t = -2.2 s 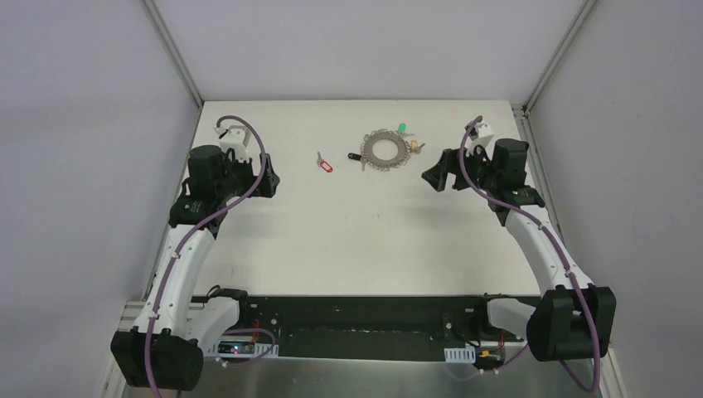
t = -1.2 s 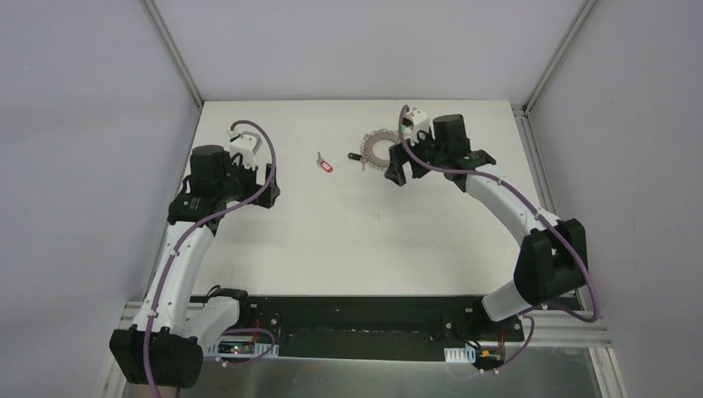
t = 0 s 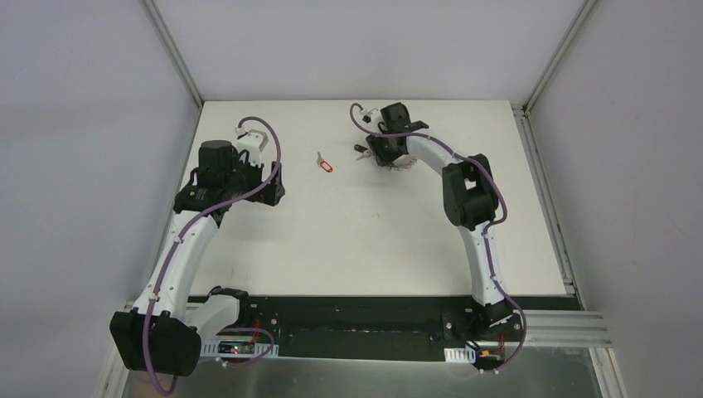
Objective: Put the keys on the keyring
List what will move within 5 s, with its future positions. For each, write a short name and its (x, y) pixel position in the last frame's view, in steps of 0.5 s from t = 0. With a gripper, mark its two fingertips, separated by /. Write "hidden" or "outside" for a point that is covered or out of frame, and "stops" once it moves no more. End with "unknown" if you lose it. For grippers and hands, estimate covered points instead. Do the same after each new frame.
large metal keyring with tagged keys: (393, 150) (402, 193) (407, 241) stops
key with red tag: (324, 163) (324, 163) (324, 163) (324, 163) (324, 163) (324, 163) (325, 165) (323, 180) (315, 211) stops
robot's left gripper: (254, 182)/(284, 190) (254, 181)/(283, 189) (253, 181)/(283, 189) (254, 183)/(284, 192) (290, 165)/(313, 169) (319, 165)/(335, 163) (327, 168)/(339, 164) (322, 180)/(329, 178) (315, 216)/(321, 216) (309, 193)/(327, 202) (294, 174)/(314, 190)
robot's right gripper: (380, 163)/(389, 157) (407, 211)/(412, 208) (393, 250)/(401, 238) (405, 210)/(417, 200) (418, 210)/(432, 202) (423, 217)/(437, 210) (424, 216)/(438, 210) (425, 217)/(439, 210) (425, 218)/(439, 211) (414, 219)/(427, 212) (417, 220)/(427, 214)

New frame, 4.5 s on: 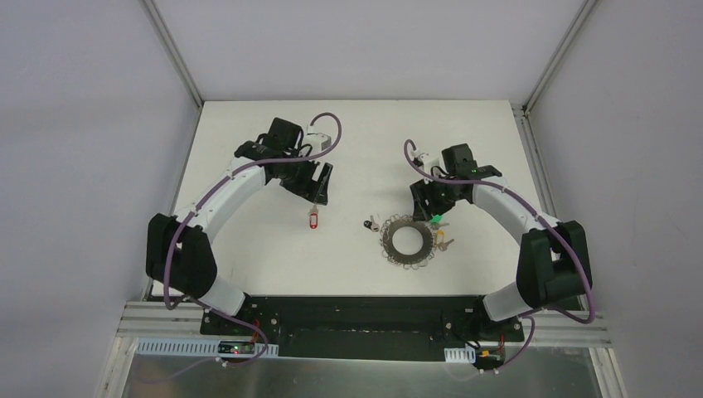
robot's left gripper: (308, 192)/(327, 201) (293, 173)/(314, 189) (291, 179)/(311, 195) (288, 185)/(309, 201) (264, 189)/(290, 202) stops
robot's right gripper: (414, 218)/(426, 211) (417, 221)/(428, 214) (421, 221)/(429, 215) (412, 224)/(420, 218) (390, 239)/(396, 230) (388, 249)/(393, 240) (384, 246)/(387, 239) (379, 248)/(382, 243) (374, 248)/(376, 244) (375, 243)/(378, 238) (377, 240)/(378, 239)

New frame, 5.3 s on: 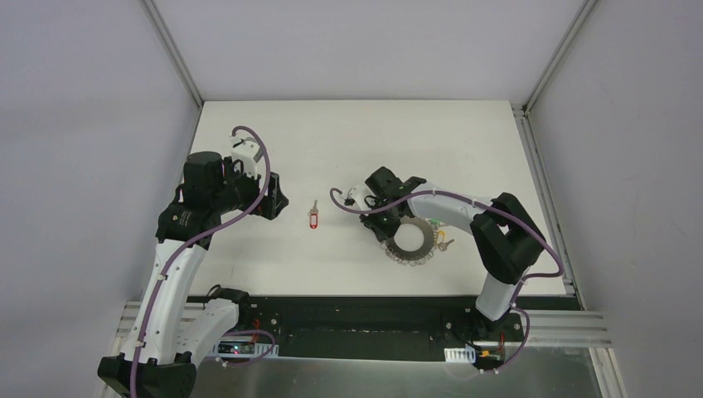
large metal keyring with tagged keys: (409, 237) (398, 236) (367, 229) (362, 232) (367, 234) (367, 234) (367, 234) (365, 233) (363, 237) (367, 239) (368, 240)
robot's left gripper: (260, 188)/(287, 199) (272, 191)/(293, 201) (317, 184)/(328, 198) (345, 179)/(350, 191) (320, 196)/(329, 214) (298, 207)/(309, 227) stops
robot's right gripper: (379, 239)/(379, 239) (376, 227)/(376, 227) (372, 208)/(372, 208) (364, 189)/(364, 189) (382, 227)/(385, 222) (382, 253)/(386, 245) (385, 251)/(389, 245) (385, 247)/(385, 247) (388, 242)/(388, 241) (396, 246)/(400, 240) (390, 248)/(392, 243)

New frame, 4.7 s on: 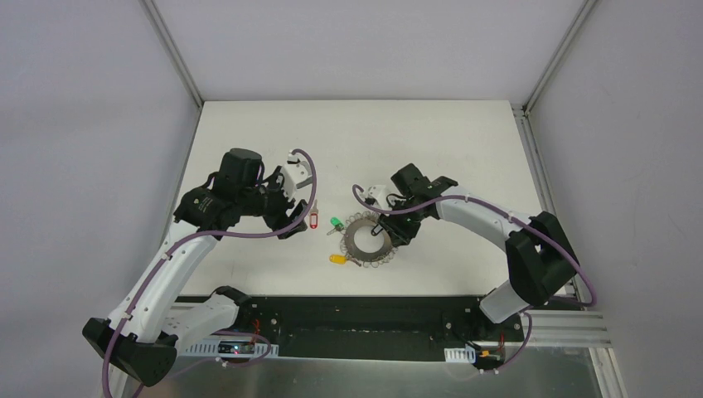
large metal keyring with tagged keys: (368, 240) (368, 240) (368, 240) (367, 240) (366, 228) (370, 216) (362, 212) (357, 208) (362, 210) (365, 214) (360, 219)
robot's left gripper: (295, 205)/(307, 225) (293, 206)/(306, 226) (292, 206)/(305, 226) (291, 207)/(304, 226) (293, 207)/(306, 226) (318, 180)/(327, 196) (352, 173)/(357, 184) (360, 180)/(364, 189) (366, 185)/(367, 192) (371, 191)/(371, 191) (363, 196)/(363, 196)
robot's right gripper: (394, 245)/(397, 238) (386, 254)/(388, 250) (384, 260)/(385, 257) (383, 259)/(383, 259) (383, 236)/(383, 236) (376, 196)/(376, 196) (369, 185)/(369, 185) (370, 186)/(370, 186) (371, 190)/(371, 190) stops

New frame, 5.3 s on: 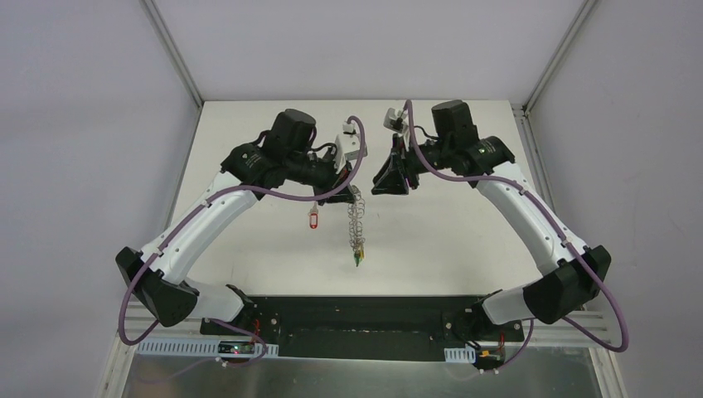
large metal keyring with tagged keys: (356, 220) (361, 219) (359, 220) (345, 248) (336, 263) (333, 268) (343, 250) (354, 226) (353, 216) (352, 215) (343, 216)
robot's left gripper: (356, 199)/(356, 199) (359, 202)/(359, 202) (361, 201)/(361, 201) (351, 229)/(351, 229) (339, 243)/(339, 243) (334, 250)/(334, 250) (346, 225)/(346, 225) (355, 207)/(355, 207) (352, 201)/(352, 201) (350, 198)/(350, 198) (339, 194)/(339, 194)
robot's right gripper: (372, 191)/(373, 183) (368, 195)/(368, 190) (368, 206)/(367, 204) (374, 204)/(374, 202) (379, 205)/(379, 203) (379, 206)/(379, 204) (378, 203)/(378, 202) (364, 203)/(364, 202) (359, 207)/(359, 206) (353, 214)/(352, 214) (371, 197)/(371, 193)

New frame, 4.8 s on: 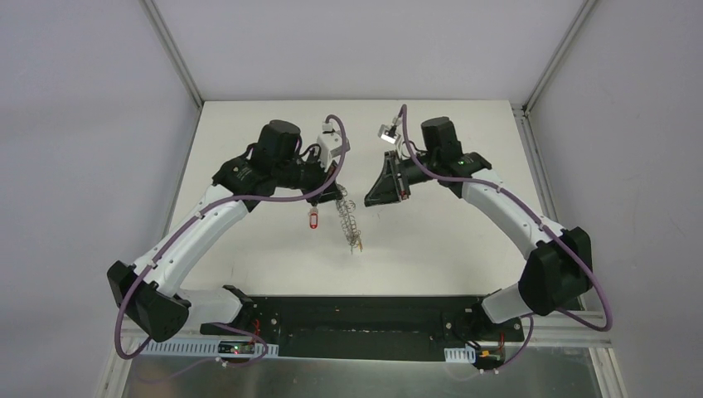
large metal keyring with tagged keys: (347, 218) (335, 213) (294, 228) (288, 251) (287, 255) (285, 259) (286, 261) (294, 254) (302, 248) (307, 244) (307, 243)
key with red tag: (314, 215) (314, 215) (314, 215) (314, 215) (318, 215) (322, 215) (329, 216) (356, 220) (372, 233) (382, 243) (383, 242)
robot's left gripper: (343, 195)/(343, 195) (325, 193)/(325, 193) (291, 209)/(291, 209) (278, 232)/(278, 232) (276, 241)/(276, 241) (276, 242)/(276, 242) (278, 241)/(278, 241) (285, 234)/(285, 234) (295, 227)/(295, 227) (300, 224)/(300, 224) (300, 224)/(300, 224)
robot's right gripper: (365, 203)/(365, 201) (370, 187)/(374, 179) (340, 200)/(348, 192) (306, 206)/(314, 197) (307, 220)/(312, 210) (311, 214)/(312, 210) (319, 214)/(319, 214) (353, 212)/(353, 212) (379, 237)/(379, 237) (390, 238)/(390, 238) (393, 236)/(396, 234)

